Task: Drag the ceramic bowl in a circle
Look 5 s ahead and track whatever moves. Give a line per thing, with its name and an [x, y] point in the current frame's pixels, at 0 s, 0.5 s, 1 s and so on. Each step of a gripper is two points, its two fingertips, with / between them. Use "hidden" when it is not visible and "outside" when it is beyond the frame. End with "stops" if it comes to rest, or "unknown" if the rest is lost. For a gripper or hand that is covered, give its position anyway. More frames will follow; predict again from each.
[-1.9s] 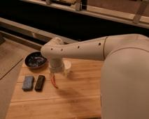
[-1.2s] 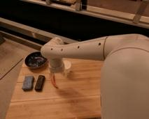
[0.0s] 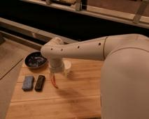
robot's right gripper: [51, 79]/[66, 77] [51, 78]/[66, 77] [48, 69]/[62, 68] [42, 61]/[56, 58] [42, 56]/[56, 55] [43, 55]/[55, 57] [40, 57]/[52, 60] [39, 60]/[52, 62] [37, 58]/[49, 60] [33, 58]/[46, 60] [39, 60]/[51, 61]

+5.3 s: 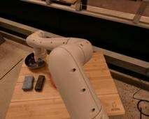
black ceramic bowl: [36, 60] [36, 60] [32, 60] [29, 62] [27, 64] [33, 66] [39, 63] [35, 61] [30, 64] [26, 69] [35, 68]
blue-grey sponge: [28, 83] [28, 83] [28, 83] [28, 83] [28, 83] [28, 84] [28, 84] [28, 84] [28, 85] [28, 86] [27, 87]
robot's right gripper: [37, 62]/[49, 64] [40, 65]/[49, 66] [42, 64]/[44, 64] [40, 63]/[41, 63] [39, 65]/[40, 65] [45, 69]/[46, 69] [52, 66]/[53, 66] [46, 62]/[47, 62] [35, 62]/[36, 62] [36, 69]/[37, 70] [47, 70]/[47, 70]

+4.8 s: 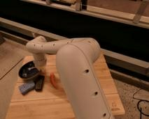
black ceramic bowl: [30, 71] [38, 65] [37, 64] [30, 66] [23, 68] [27, 69] [36, 67] [41, 63] [37, 60] stops
robot's right gripper: [42, 71]/[43, 72] [51, 68]/[52, 68] [48, 63]/[49, 63] [38, 60]/[39, 60] [32, 64]/[33, 65] [37, 70]/[38, 70] [48, 69]/[49, 69] [52, 66]/[53, 66] [47, 61]/[48, 61] [46, 61]/[49, 61] [43, 60]/[53, 62]

